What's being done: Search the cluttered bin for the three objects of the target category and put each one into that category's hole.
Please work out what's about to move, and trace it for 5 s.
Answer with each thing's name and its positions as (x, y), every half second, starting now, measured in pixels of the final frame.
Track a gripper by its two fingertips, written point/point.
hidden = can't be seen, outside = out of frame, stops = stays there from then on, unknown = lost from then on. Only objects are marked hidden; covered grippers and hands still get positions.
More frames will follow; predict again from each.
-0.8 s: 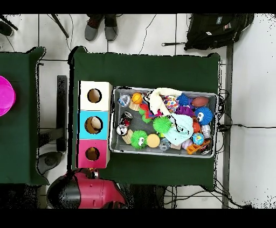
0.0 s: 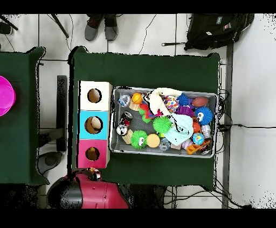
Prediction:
small multicoloured toy figure: (92, 173) (94, 174) (94, 176) (94, 166) (93, 152) (90, 149) (91, 149) (97, 150) (98, 152) (96, 153) (92, 154)
pink plastic cup: hidden hidden hidden hidden hidden hidden hidden (4, 118) (4, 128) stops
gripper: (95, 171)/(95, 171) (97, 174)/(97, 174) (97, 176)/(97, 176) (98, 165)/(98, 165) (95, 153)/(95, 153) (91, 149)/(91, 149) (94, 148)/(94, 148) (102, 150)/(102, 150) (101, 153)/(101, 153) (97, 155)/(97, 155) (93, 156)/(93, 156)

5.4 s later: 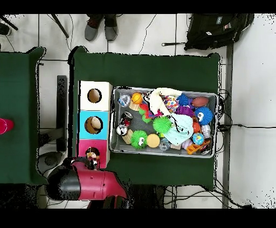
gripper: (91, 157)/(91, 157) (90, 155)/(90, 155) (85, 155)/(94, 154) (88, 155)/(98, 155) (86, 162)/(96, 162) (89, 160)/(99, 161) (106, 155)/(116, 157) (127, 150)/(137, 152) (141, 152)/(150, 154) (145, 153)/(153, 155) (144, 154)/(152, 155)

